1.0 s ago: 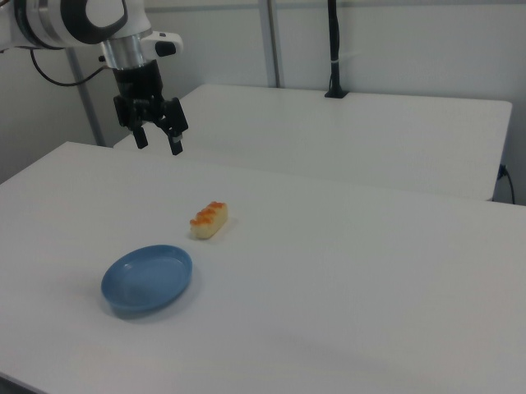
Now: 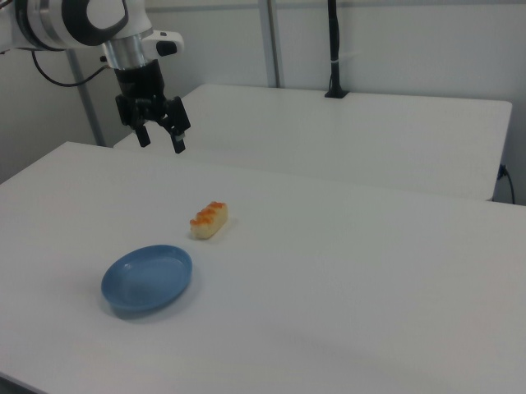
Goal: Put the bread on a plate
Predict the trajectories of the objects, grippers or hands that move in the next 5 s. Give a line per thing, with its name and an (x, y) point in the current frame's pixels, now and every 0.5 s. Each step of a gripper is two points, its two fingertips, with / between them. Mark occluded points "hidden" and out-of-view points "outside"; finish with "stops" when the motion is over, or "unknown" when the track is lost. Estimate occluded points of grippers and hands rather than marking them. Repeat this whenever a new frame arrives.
golden bread roll: (209, 220) (209, 220) (209, 220) (209, 220) (209, 220) (207, 214) (197, 208) (177, 235) (156, 261) (148, 273) (149, 274)
gripper: (181, 151)/(150, 146) (195, 158)/(164, 153) (211, 186)/(181, 181) (224, 203)/(196, 198) (229, 221)/(203, 214) (221, 220)/(212, 218) (206, 209)/(197, 206) (174, 244)/(161, 242) (163, 269)/(146, 266) (168, 274)/(144, 269) (171, 239)/(139, 234)

